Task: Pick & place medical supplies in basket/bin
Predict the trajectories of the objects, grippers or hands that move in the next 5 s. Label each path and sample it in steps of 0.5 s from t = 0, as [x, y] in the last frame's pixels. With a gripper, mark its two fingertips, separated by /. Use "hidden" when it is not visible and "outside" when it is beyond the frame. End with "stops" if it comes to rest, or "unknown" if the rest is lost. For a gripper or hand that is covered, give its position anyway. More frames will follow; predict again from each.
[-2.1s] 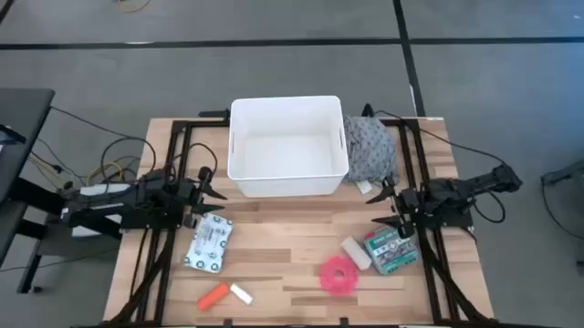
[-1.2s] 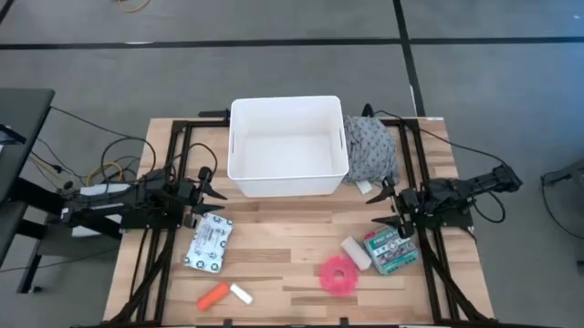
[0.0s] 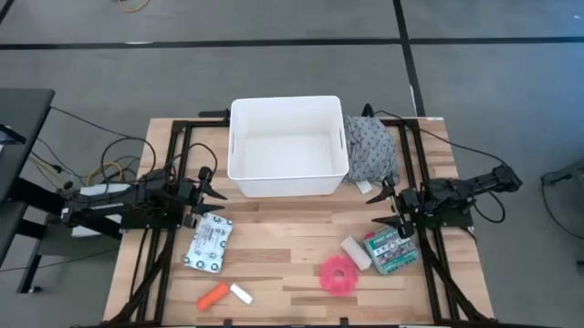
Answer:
robot's left gripper: [227, 200]/[225, 207] [226, 199]/[224, 206] [227, 201]/[224, 207] [203, 174]/[201, 181] [225, 173]/[224, 178] [239, 177]/[239, 181] [233, 187]/[233, 191] [233, 184]/[233, 188] [231, 186]/[231, 190] [232, 187]/[232, 190] [236, 191]/[236, 195]
robot's right gripper: [371, 220]/[366, 204] [371, 220]/[366, 204] [370, 219]/[367, 202] [377, 213]/[373, 195] [385, 204]/[378, 189] [379, 201]/[374, 186] [387, 197]/[382, 181] [362, 213]/[358, 201] [355, 227]/[356, 213] [353, 240]/[359, 229] [350, 249]/[356, 238]

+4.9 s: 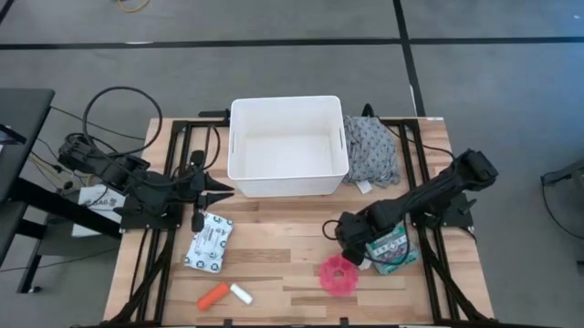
beige bandage roll: [356, 252] [356, 252] [358, 253] [346, 226] [325, 180] [303, 135] [296, 124] [295, 146] [297, 159] stops
robot's left gripper: [236, 190]/[236, 194] [239, 197]/[240, 200] [242, 203]/[242, 206] [250, 226]/[249, 235] [242, 241]/[240, 252] [238, 247]/[237, 258] [233, 248]/[232, 259] [230, 247]/[229, 258] [230, 246]/[230, 258] [230, 246]/[230, 258] [229, 259]/[229, 270]
robot's right gripper: [353, 248]/[359, 236] [349, 252]/[354, 241] [349, 252]/[352, 243] [340, 249]/[342, 243] [320, 217]/[321, 210] [294, 131]/[297, 123] [287, 124]/[289, 119] [290, 147]/[292, 142] [291, 156]/[294, 148] [294, 159]/[298, 147] [288, 150]/[293, 138]

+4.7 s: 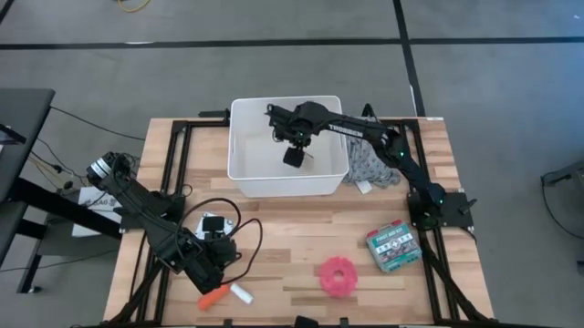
small white gauze roll: [241, 293] [241, 293] [241, 293] [241, 293] [248, 298] [255, 288] [262, 244] hidden [280, 119] hidden hidden
robot's left gripper: [230, 247]/[230, 258] [237, 273]/[234, 284] [244, 286]/[240, 296] [242, 288]/[238, 298] [239, 296]/[239, 297] [256, 289]/[255, 290] [256, 240]/[256, 241] [264, 183]/[264, 184] [269, 140]/[269, 141] [271, 139]/[272, 139] [260, 148]/[263, 151]
robot's right gripper: [295, 154]/[299, 142] [287, 149]/[292, 136] [286, 158]/[290, 143] [285, 159]/[290, 145] [288, 160]/[292, 146] [304, 165]/[308, 150] [316, 154]/[320, 138] [325, 161]/[329, 143] [325, 171]/[328, 153] stops

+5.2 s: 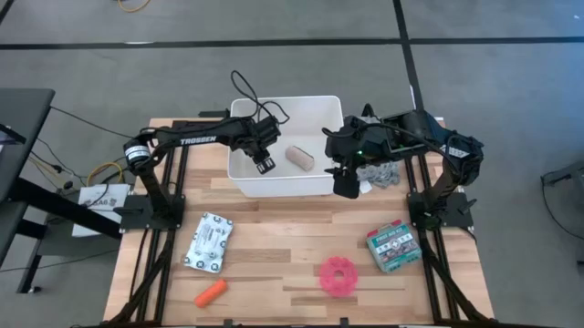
robot's left gripper: [261, 149]/[264, 154] [260, 149]/[264, 155] [264, 149]/[267, 155] [264, 147]/[266, 154] [266, 153]/[269, 160] [266, 148]/[269, 154] [264, 141]/[267, 148] [228, 201]/[230, 211] [216, 276]/[218, 285] [213, 287]/[216, 294] [212, 285]/[214, 292]

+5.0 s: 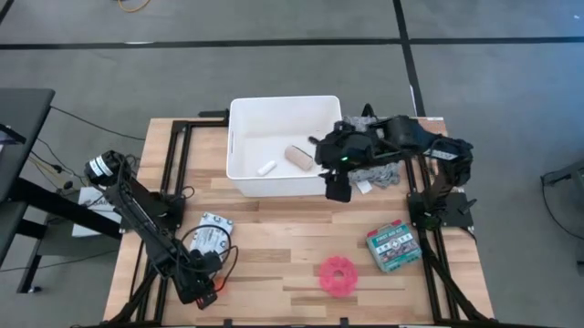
orange bandage roll: [210, 292] [215, 299] [216, 298] [217, 297] hidden hidden hidden hidden [260, 145] [266, 151] [272, 157]
robot's left gripper: [212, 285]/[214, 292] [218, 296]/[220, 303] [215, 288]/[217, 297] [213, 283]/[216, 291] [215, 286]/[217, 295] [215, 284]/[218, 295] [241, 266]/[243, 269] [267, 174]/[269, 178] [266, 138]/[269, 141] [272, 157]/[273, 164] [276, 155]/[277, 163]
robot's right gripper: [319, 175]/[321, 156] [310, 178]/[312, 160] [307, 186]/[307, 168] [307, 187]/[307, 168] [307, 187]/[307, 168] [308, 188]/[308, 170] [310, 189]/[309, 170] [323, 182]/[323, 163] [330, 177]/[330, 158] stops

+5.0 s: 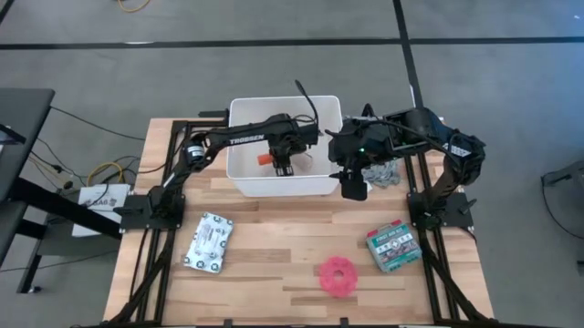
small white gauze roll: [266, 168] [268, 171] [268, 175] [269, 176] [272, 184] stops
orange bandage roll: [272, 157] [271, 161] [272, 162] [267, 160] [267, 165] hidden hidden hidden [264, 145] stops
robot's left gripper: [276, 155]/[277, 163] [273, 155]/[273, 163] [279, 161]/[280, 169] [271, 157]/[271, 164] [272, 160]/[271, 170] [271, 159]/[271, 162] [271, 148]/[271, 154] [256, 147]/[259, 155] [252, 191]/[252, 200] [244, 200]/[246, 210] [244, 198]/[247, 208]
robot's right gripper: [330, 176]/[330, 157] [330, 177]/[330, 158] [329, 177]/[330, 159] [330, 177]/[330, 158] [330, 177]/[330, 158] [330, 178]/[330, 159] [329, 171]/[330, 153] [334, 198]/[331, 179] [357, 241]/[353, 221] [388, 242]/[388, 225] [391, 231]/[392, 215]

